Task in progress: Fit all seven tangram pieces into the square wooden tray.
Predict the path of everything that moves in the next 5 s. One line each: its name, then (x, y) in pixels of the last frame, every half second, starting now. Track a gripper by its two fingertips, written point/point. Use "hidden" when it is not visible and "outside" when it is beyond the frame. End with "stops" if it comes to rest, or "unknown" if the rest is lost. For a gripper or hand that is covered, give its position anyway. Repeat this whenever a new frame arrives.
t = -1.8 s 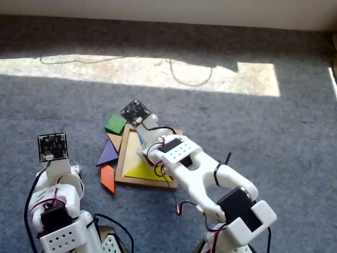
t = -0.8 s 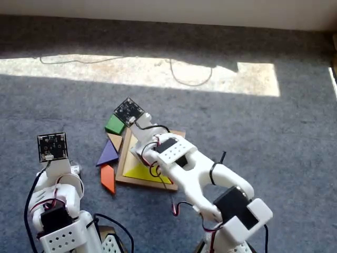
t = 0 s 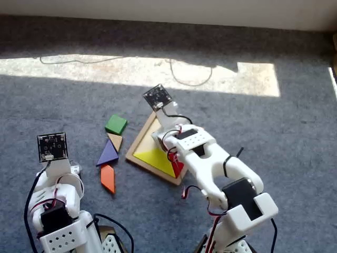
small blue triangle: hidden (171, 126) hidden hidden hidden (188, 135) stops
left gripper: (67, 177)/(74, 177) (67, 177)/(74, 177) (67, 177)/(74, 177) (67, 177)/(74, 177) (67, 177)/(74, 177) (67, 177)/(74, 177) (64, 175)/(74, 174) (48, 147)/(79, 157) (78, 124)/(106, 138) (92, 124)/(116, 136) (104, 123)/(123, 134)
right gripper: (158, 135)/(163, 131) (161, 133)/(167, 129) (157, 136)/(163, 132) (171, 130)/(177, 127) (180, 131)/(185, 128) (183, 131)/(190, 128) (213, 148)/(220, 146) (225, 149)/(232, 149) (227, 151)/(234, 151) stops

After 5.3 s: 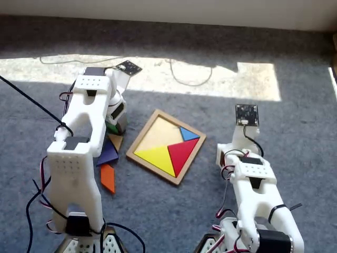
green square: (115, 125) (131, 121) (166, 134) (169, 135) (168, 134) (171, 135) (175, 135) stops
left gripper: (108, 123)/(121, 133) (125, 119)/(138, 129) (160, 132)/(170, 144) (160, 128)/(174, 142) (153, 124)/(166, 136) (152, 131)/(157, 135) (162, 131)/(166, 136) (135, 130)/(146, 139) (94, 134)/(116, 148) (97, 135)/(120, 146) (101, 136)/(124, 143)
right gripper: (227, 151)/(234, 151) (234, 152)/(241, 152) (249, 152)/(255, 154) stops

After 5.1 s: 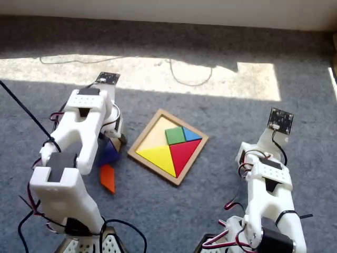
small tan triangle: (116, 142) (116, 134) (131, 131) (153, 143) (156, 141) (158, 142) (163, 143) (167, 143) stops
purple triangle: (108, 155) (103, 153) (102, 153) (102, 153) (102, 153) (102, 153) (102, 153) (102, 153) (102, 153) (102, 153) hidden
left gripper: (102, 137)/(125, 143) (113, 132)/(126, 136) (127, 130)/(140, 136) (148, 141)/(163, 151) (147, 134)/(160, 141) (147, 136)/(154, 140) (152, 138)/(157, 142) (147, 129)/(154, 132) (108, 125)/(119, 131) (91, 142)/(114, 155) (91, 148)/(112, 161)

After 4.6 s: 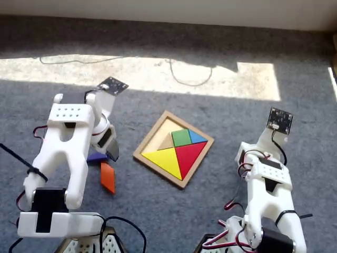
purple triangle: (102, 153) hidden (93, 151) (99, 149) hidden hidden hidden hidden (170, 133) (168, 130) (166, 128)
left gripper: (88, 147)/(115, 161) (91, 149)/(111, 160) (91, 147)/(102, 154) (96, 144)/(105, 151) (122, 132)/(130, 140) (151, 128)/(158, 137) (165, 129)/(174, 140) (165, 120)/(176, 131) (162, 111)/(173, 123) (159, 114)/(167, 123) (156, 118)/(162, 123)

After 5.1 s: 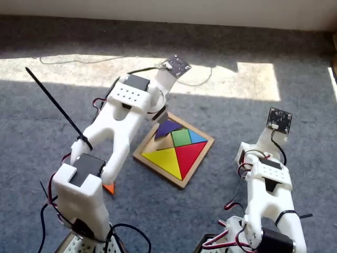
orange parallelogram: (108, 178) (108, 178) (108, 178) (108, 178) (108, 179) (107, 179) (106, 174) (110, 162) (129, 144) (142, 134) (146, 138)
left gripper: (155, 118)/(161, 124) (156, 124)/(161, 128) (161, 126)/(166, 131) (150, 124)/(155, 129) (127, 146)/(139, 154) (104, 168)/(123, 178) (98, 172)/(115, 181) (105, 162)/(116, 169) (123, 144)/(132, 153) (134, 133)/(142, 142) (134, 131)/(142, 140)

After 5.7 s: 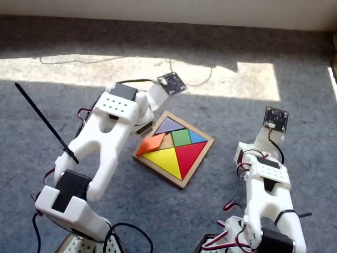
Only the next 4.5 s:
left gripper: (134, 128)/(143, 137) (138, 138)/(143, 143) (143, 134)/(148, 139) (143, 143)/(148, 148) (143, 145)/(148, 150) (143, 142)/(148, 147) (143, 140)/(148, 145) (148, 144)/(153, 148) (145, 144)/(153, 151) (135, 139)/(148, 151)

